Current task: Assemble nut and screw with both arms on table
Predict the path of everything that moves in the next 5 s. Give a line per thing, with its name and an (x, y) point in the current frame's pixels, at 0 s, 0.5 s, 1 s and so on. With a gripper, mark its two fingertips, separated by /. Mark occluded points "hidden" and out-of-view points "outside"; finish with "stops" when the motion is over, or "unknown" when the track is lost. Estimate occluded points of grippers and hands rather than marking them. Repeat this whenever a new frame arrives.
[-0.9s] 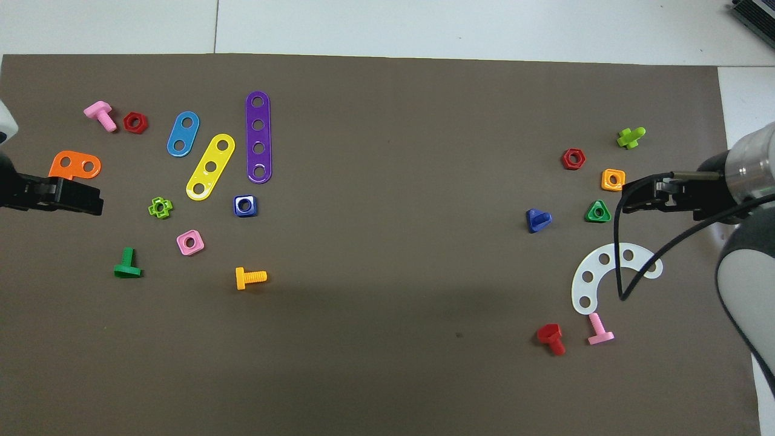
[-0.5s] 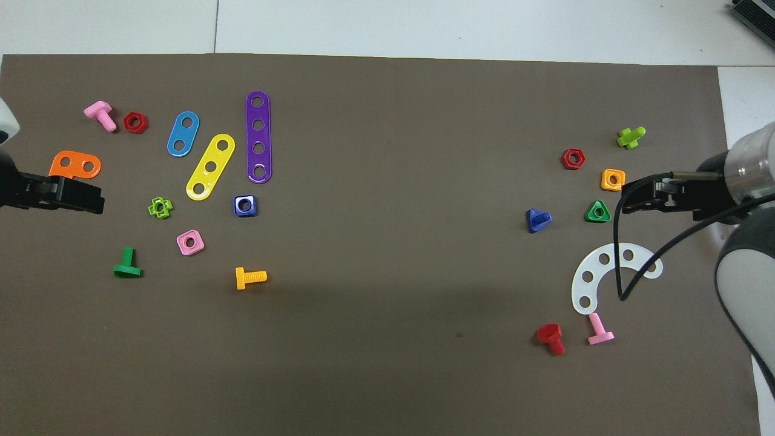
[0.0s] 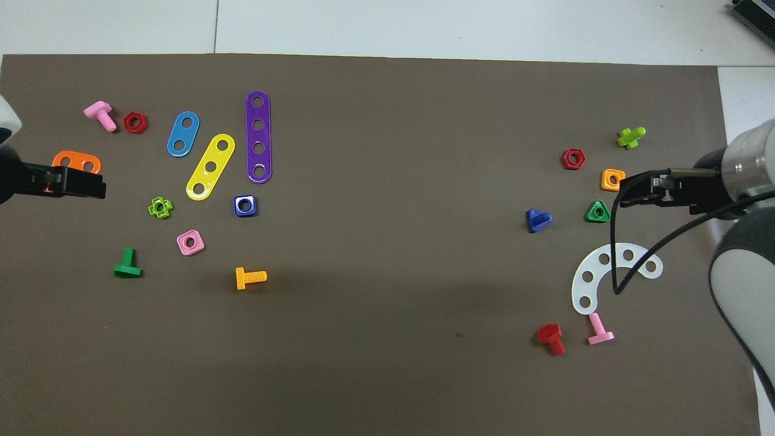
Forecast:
blue square nut: (246, 206) (246, 206) (246, 206) (246, 206) (246, 206) (243, 204) (241, 184) (243, 177) (256, 177) (278, 183) (305, 190)
blue screw: (538, 219) (538, 219) (538, 219) (538, 219) (538, 219) (537, 219) (508, 214) (448, 230) hidden hidden (396, 247)
robot's left gripper: (95, 191)/(26, 188) (159, 206)/(103, 203) (231, 208)/(185, 207) (257, 209)/(216, 211) (256, 209)/(225, 210) (249, 210)/(229, 211) (247, 190)/(225, 192) (252, 178)/(229, 181) (267, 179)/(244, 184) (286, 184)/(263, 190) (318, 193)/(296, 199)
robot's right gripper: (691, 206)/(626, 200) (661, 207)/(602, 202) (628, 198)/(575, 194) (582, 198)/(539, 196) (555, 216)/(525, 216) (545, 215)/(537, 215) (518, 207)/(509, 207) (449, 230)/(440, 229) (409, 240)/(401, 239) (403, 244)/(393, 243) (464, 225)/(419, 215)

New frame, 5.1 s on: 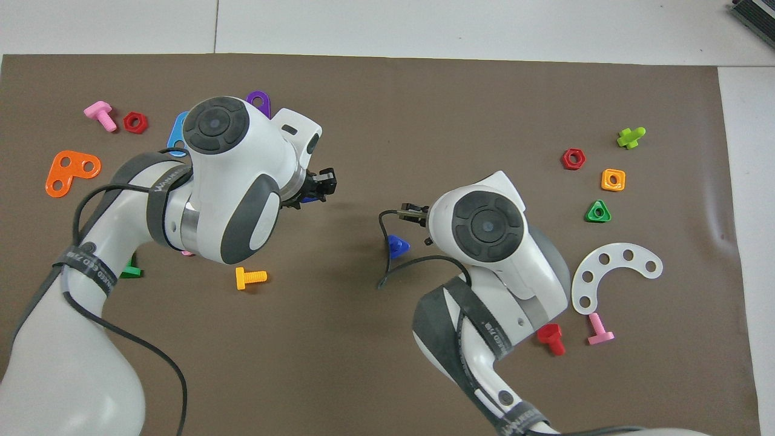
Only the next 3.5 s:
blue square nut: (311, 191) hidden hidden hidden hidden (397, 257) stops
robot's left gripper: (330, 198)/(308, 205) (374, 210)/(353, 219) (408, 234)/(388, 243) (411, 253)/(391, 262) (411, 257)/(390, 266) (384, 209)/(344, 230) (251, 192)/(202, 205) (149, 201)/(97, 198)
robot's right gripper: (487, 220)/(439, 209) (612, 206)/(557, 196) (689, 191)/(628, 185) (703, 187)/(640, 183) (702, 198)/(639, 196) stops

